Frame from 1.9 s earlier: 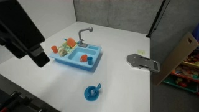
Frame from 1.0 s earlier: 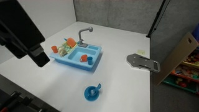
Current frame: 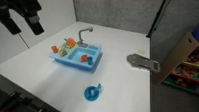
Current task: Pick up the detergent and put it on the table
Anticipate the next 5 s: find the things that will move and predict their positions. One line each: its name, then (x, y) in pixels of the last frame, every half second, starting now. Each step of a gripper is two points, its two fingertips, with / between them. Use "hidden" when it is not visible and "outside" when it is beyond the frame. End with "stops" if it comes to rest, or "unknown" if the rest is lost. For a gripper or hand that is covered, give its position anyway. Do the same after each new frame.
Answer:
gripper: (39, 35)/(18, 35) (41, 27)/(21, 26) (49, 28)/(33, 26) (56, 36)/(43, 33) (58, 44)/(47, 41) (59, 44)/(48, 41) (59, 44)/(48, 41) (57, 43)/(47, 40) (60, 44)/(50, 41) (61, 46)/(52, 43) (62, 47)/(54, 43)

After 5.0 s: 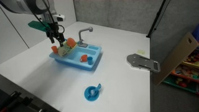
pale yellow detergent bottle: (63, 52) (63, 52) (62, 52) (61, 50) (61, 47) (66, 46) (77, 49) (87, 50) (95, 53) (99, 60) (102, 66)
gripper: (62, 47)/(54, 43) (64, 48)/(57, 44) (64, 49)/(59, 46) (62, 48)/(60, 47) (60, 43)/(58, 42) (66, 43)/(64, 41) (78, 46)/(76, 44) (88, 47)/(87, 44) (99, 48)/(97, 46) (103, 56)/(102, 54) (103, 65)/(103, 62)

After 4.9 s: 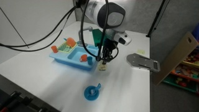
pale yellow detergent bottle: (102, 66) (103, 66) (104, 66) (106, 68) (108, 71) stops
gripper: (104, 64)/(103, 61) (101, 64)/(100, 61) (104, 64)/(104, 61) (107, 67)/(107, 64) (109, 70)/(109, 67) (110, 72)/(109, 68) (111, 73)/(110, 64) (108, 67)/(106, 58) (100, 60)/(96, 52) (95, 57)/(88, 50) (90, 55)/(82, 48)

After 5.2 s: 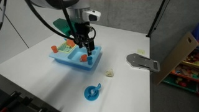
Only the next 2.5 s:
gripper: (89, 55)/(81, 49) (88, 55)/(80, 49) (80, 47)/(70, 43) (66, 39)/(56, 35) (50, 26)/(37, 22) (35, 9)/(20, 6)

